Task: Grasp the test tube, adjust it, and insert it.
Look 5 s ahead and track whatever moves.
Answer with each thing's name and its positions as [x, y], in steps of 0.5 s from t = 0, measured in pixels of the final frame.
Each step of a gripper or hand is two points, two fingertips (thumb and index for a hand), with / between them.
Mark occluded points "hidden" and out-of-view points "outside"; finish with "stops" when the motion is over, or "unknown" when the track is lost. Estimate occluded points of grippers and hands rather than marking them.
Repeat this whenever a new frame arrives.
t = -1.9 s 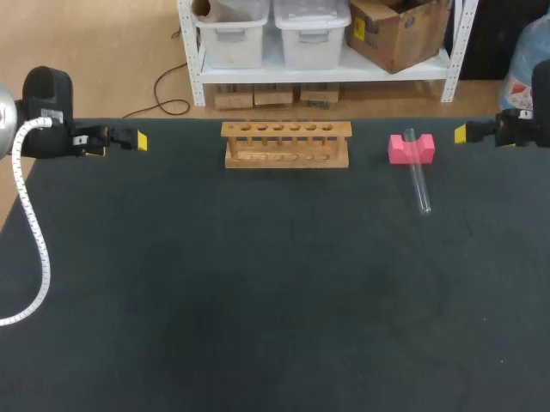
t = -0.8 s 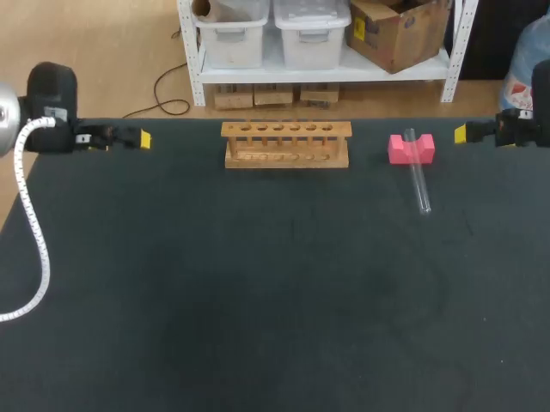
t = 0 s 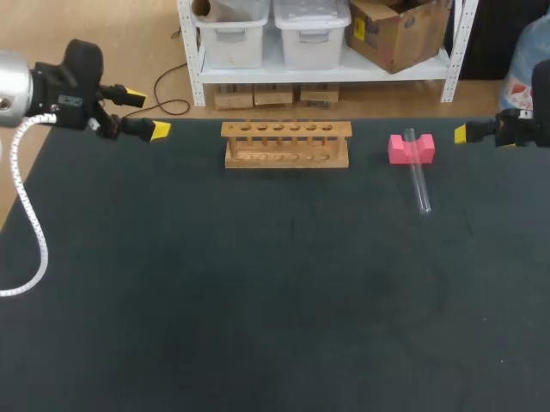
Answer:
robot's left gripper: [144, 102]/[165, 128] [172, 105]/[183, 133] [184, 106]/[195, 132] [190, 104]/[199, 129] stops
robot's right gripper: [458, 137]/[496, 140] [458, 137]/[496, 140] [458, 137]/[496, 140] [458, 137]/[496, 140] [458, 137]/[496, 140] [458, 137]/[496, 140] [455, 137]/[494, 137] [433, 145]/[474, 145] [413, 155]/[456, 152] [401, 171]/[446, 165] [396, 175]/[442, 169]

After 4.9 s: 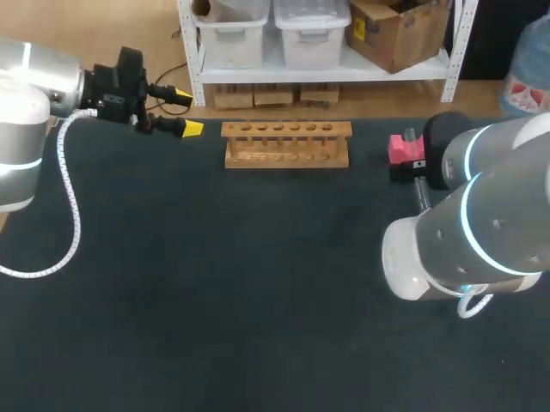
clear glass test tube: [418, 171] [418, 171] [418, 171] [418, 171] [418, 171] [418, 171] [417, 164] [408, 147] [384, 130] [351, 123] [330, 127]
robot's right gripper: [397, 173]/[442, 167] [396, 176]/[442, 171] [405, 180]/[431, 178] [411, 183]/[429, 182] [416, 185]/[426, 184] [416, 185]/[426, 184] [413, 178]/[423, 179] [407, 162]/[418, 162] [382, 144]/[393, 144] [334, 137]/[345, 138] [309, 145]/[320, 146]

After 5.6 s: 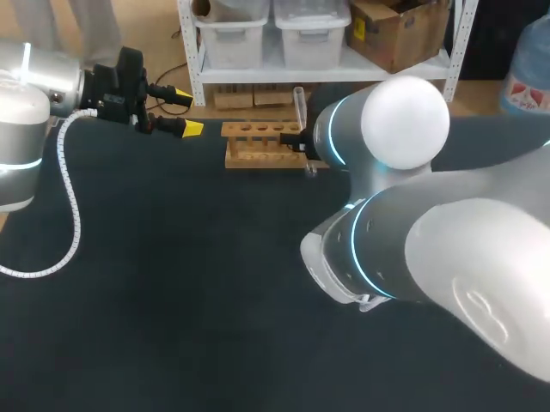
clear glass test tube: [305, 132] [305, 135] [305, 136] [306, 135] [305, 133] [310, 124] [325, 121] [337, 117] stops
human hand: outside outside outside [539, 25]/[527, 34] [475, 69]/[468, 76] outside outside outside [378, 38]/[363, 53] [345, 87]/[336, 127] [337, 101]/[336, 145]
robot's right gripper: [301, 146]/[311, 146] [301, 149]/[311, 150] [300, 153]/[310, 154] [301, 154]/[311, 154] [299, 152]/[309, 153] [304, 142]/[315, 143] [321, 137]/[333, 138] [331, 129]/[343, 130] stops

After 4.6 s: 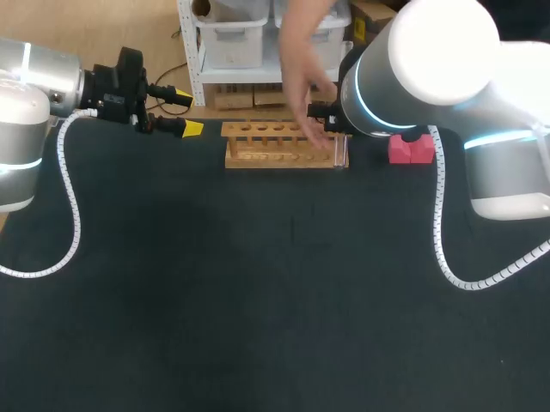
clear glass test tube: [340, 118] [340, 117] [339, 117] [339, 118] [338, 118] [334, 121] [320, 125] [312, 130] [310, 132] stops
robot's right gripper: [335, 128]/[347, 129] [335, 128]/[347, 130] [335, 128]/[347, 130] [335, 128]/[347, 130] [335, 128]/[347, 130] [330, 132]/[342, 133] [315, 137]/[326, 137] [307, 143]/[318, 144] [307, 146]/[317, 147] [304, 150]/[315, 151] [303, 153]/[314, 153]

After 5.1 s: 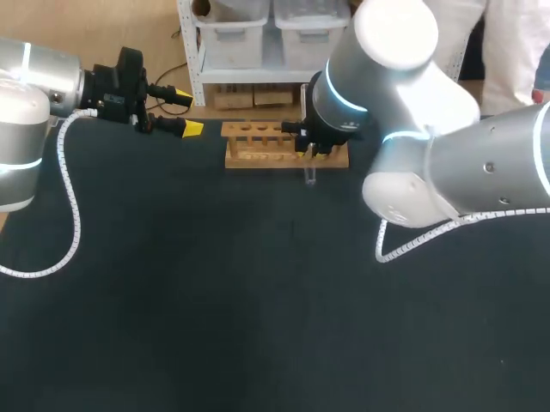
clear glass test tube: [308, 135] [307, 133] [309, 125] [313, 114] [319, 114] stops
human hand: outside outside outside outside outside [302, 47]/[292, 82] [312, 87]/[314, 131] [308, 60]/[302, 97] [301, 17]/[282, 45] outside outside
robot's right gripper: [303, 153]/[313, 154] [302, 153]/[312, 154] [304, 141]/[314, 143] [306, 130]/[318, 132] [313, 129]/[325, 130] stops

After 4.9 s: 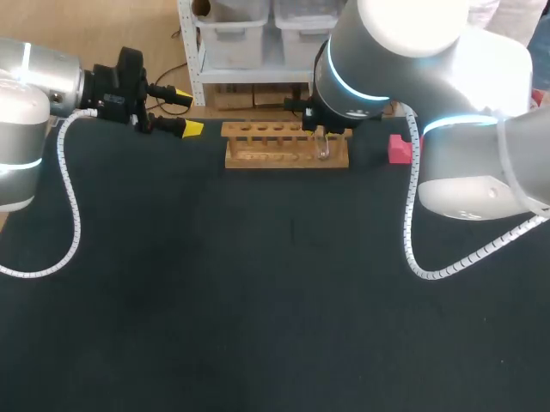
clear glass test tube: [321, 114] [320, 119] [312, 124] [310, 126] [308, 128] [307, 132] [307, 138] [306, 139] [305, 138] [305, 132] [312, 110]
robot's right gripper: [313, 130]/[325, 131] [314, 136]/[326, 137] [305, 143]/[317, 143] [303, 141]/[314, 141] [301, 145]/[312, 146] [300, 151]/[311, 152] [301, 156]/[311, 157] [298, 160]/[309, 161] [298, 162]/[309, 163] [294, 152]/[305, 153] [300, 118]/[312, 119]

